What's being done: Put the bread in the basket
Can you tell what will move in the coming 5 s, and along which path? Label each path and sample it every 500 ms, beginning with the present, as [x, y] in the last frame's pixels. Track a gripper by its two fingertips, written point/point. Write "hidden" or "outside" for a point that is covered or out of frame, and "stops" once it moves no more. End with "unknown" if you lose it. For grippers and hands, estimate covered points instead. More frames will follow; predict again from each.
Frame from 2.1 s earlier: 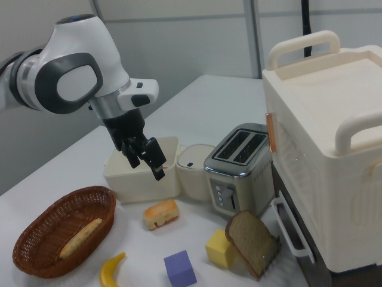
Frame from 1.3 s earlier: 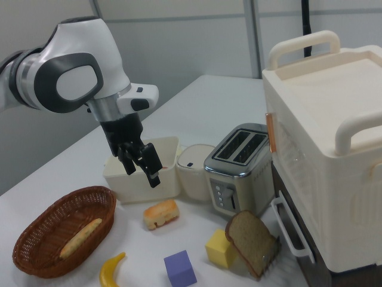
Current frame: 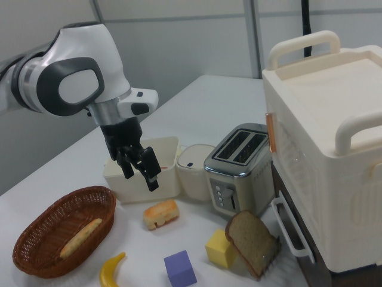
gripper: [154, 188]/[132, 177] [147, 200]/[128, 186] [150, 209]/[138, 192] [155, 210]/[145, 192] [157, 210]/[147, 192] [160, 216]/[150, 198] [162, 218]/[151, 201] [166, 217]/[155, 201] [169, 221]/[157, 205] [169, 218]/[162, 211] [166, 212]/[164, 210]

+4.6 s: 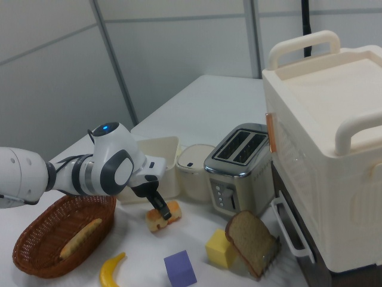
short golden bread roll: [164, 216] [154, 208] [144, 200] [123, 193] [93, 192] [82, 205] [75, 213] stops
gripper: [168, 217]/[163, 211] [166, 209]/[164, 207] [153, 192]/[151, 190] [126, 195]/[124, 194] [90, 186]/[88, 185] [65, 188]/[60, 187] [68, 187]/[50, 182] [83, 186]/[68, 180] [144, 185]/[131, 175] [171, 182]/[155, 165] [157, 177]/[141, 160]

